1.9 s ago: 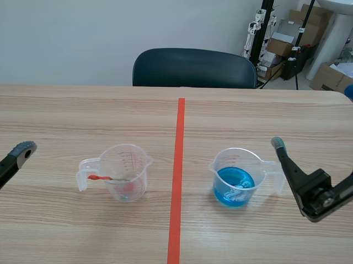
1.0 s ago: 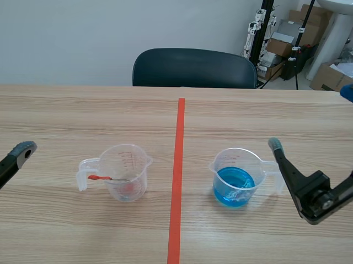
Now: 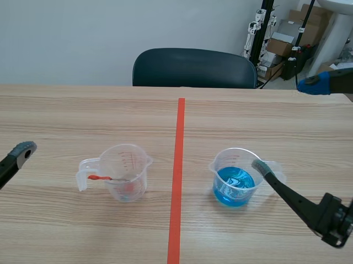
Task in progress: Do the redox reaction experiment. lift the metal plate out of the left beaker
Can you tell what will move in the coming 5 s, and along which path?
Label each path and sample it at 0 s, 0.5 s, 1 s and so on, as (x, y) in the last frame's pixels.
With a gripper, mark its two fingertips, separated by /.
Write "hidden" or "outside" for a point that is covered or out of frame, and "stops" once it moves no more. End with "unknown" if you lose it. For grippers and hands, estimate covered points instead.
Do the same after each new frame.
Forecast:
robot's left gripper: outside/(25, 141) outside outside outside (10, 260)/outside (5, 254)/outside (1, 253)/outside (2, 253)/outside stops
robot's right gripper: (265, 160)/(309, 89) (262, 165)/(293, 80) (287, 174)/(314, 87) (281, 174)/(301, 95) (240, 187)/(256, 118) (199, 192)/(213, 127) (156, 206)/(166, 141) (124, 205)/(137, 139) (111, 192)/(122, 129) (104, 201)/(116, 139) (110, 193)/(118, 148)

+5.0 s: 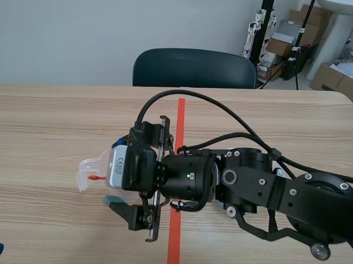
metal plate with red tab: (115, 180) (115, 177) (115, 174) (115, 171) (114, 164) (123, 152) (113, 146) (110, 123) (108, 94) (108, 83) (111, 93)
robot's right gripper: (110, 193)/(118, 148) (113, 175)/(115, 165) (113, 170)/(113, 169) (113, 164)/(113, 163) (114, 155)/(115, 154) (123, 138)/(123, 137) (112, 129)/(113, 128) (108, 102)/(109, 101) (100, 39)/(101, 39) (114, 33)/(114, 33) (103, 72)/(104, 71)

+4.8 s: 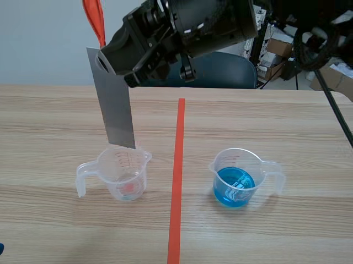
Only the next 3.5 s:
robot's right gripper: (109, 61)/(110, 61) (106, 72)/(107, 71) (104, 59)/(104, 59) (104, 59)/(104, 59) (104, 59)/(104, 59) (104, 60)/(105, 59) stops

